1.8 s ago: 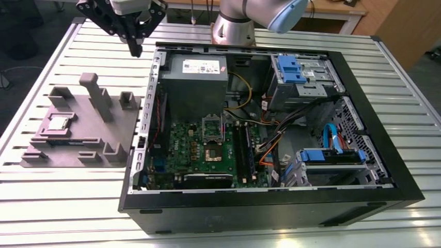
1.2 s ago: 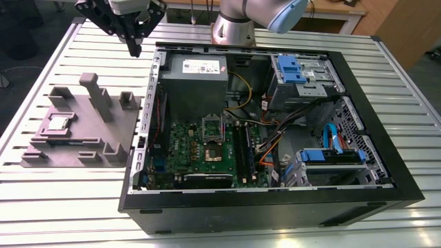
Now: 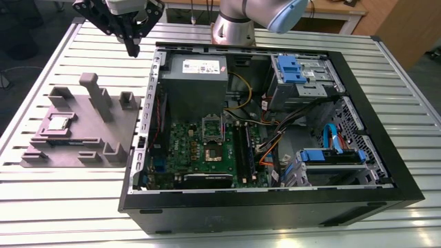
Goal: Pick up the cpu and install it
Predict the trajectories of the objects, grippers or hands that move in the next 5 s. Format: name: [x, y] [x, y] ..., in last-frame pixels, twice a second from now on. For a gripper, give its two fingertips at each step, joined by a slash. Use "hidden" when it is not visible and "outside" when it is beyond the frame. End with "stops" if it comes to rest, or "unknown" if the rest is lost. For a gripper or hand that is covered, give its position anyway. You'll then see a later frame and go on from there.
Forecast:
gripper: [136, 58]/[136, 58] [136, 58]/[136, 58] [135, 58]/[135, 58] [134, 58]/[134, 58] [134, 58]/[134, 58] [133, 58]/[133, 58] [133, 58]/[132, 58] [128, 58]/[128, 58] [127, 58]/[127, 58] [125, 58]/[125, 58] [123, 58]/[123, 58]

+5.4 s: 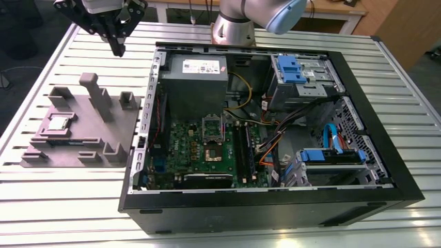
gripper: [122, 58]/[122, 58] [120, 58]/[120, 58] [119, 58]/[119, 58] [118, 58]/[118, 58] [116, 58]/[116, 58] [115, 58]/[115, 58] [114, 58]/[114, 58] [112, 58]/[112, 58] [111, 58]/[111, 58] [109, 59]/[109, 58] [107, 59]/[107, 59]

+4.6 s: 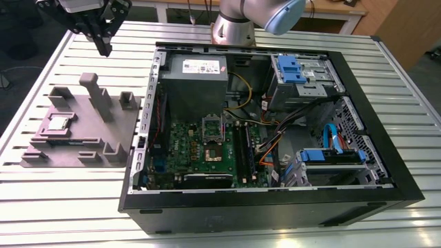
gripper: [109, 59]/[108, 58] [107, 59]/[107, 59] [106, 59]/[106, 59] [103, 59]/[103, 59] [100, 59]/[100, 59] [98, 59]/[98, 59] [96, 59]/[96, 59] [94, 59]/[94, 59] [92, 59]/[92, 59] [90, 59]/[90, 59] [88, 59]/[88, 59]

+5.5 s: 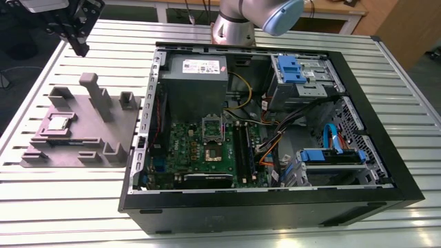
gripper: [86, 59]/[86, 59] [83, 59]/[83, 59] [81, 59]/[81, 59] [79, 59]/[79, 59] [79, 59]/[79, 59] [78, 59]/[78, 59] [74, 59]/[74, 59] [69, 60]/[69, 60] [66, 60]/[66, 60] [63, 60]/[63, 60] [60, 60]/[60, 60]

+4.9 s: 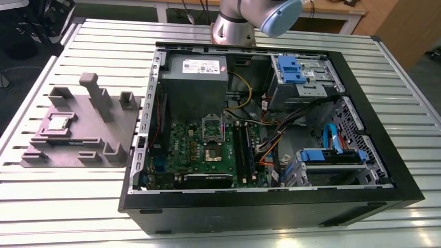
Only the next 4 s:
gripper: [61, 60]/[61, 60] [58, 60]/[58, 60] [55, 60]/[55, 60] [54, 60]/[54, 60] [54, 60]/[54, 60] [53, 60]/[53, 60] [51, 60]/[51, 60] [46, 60]/[46, 60] [40, 60]/[40, 60]

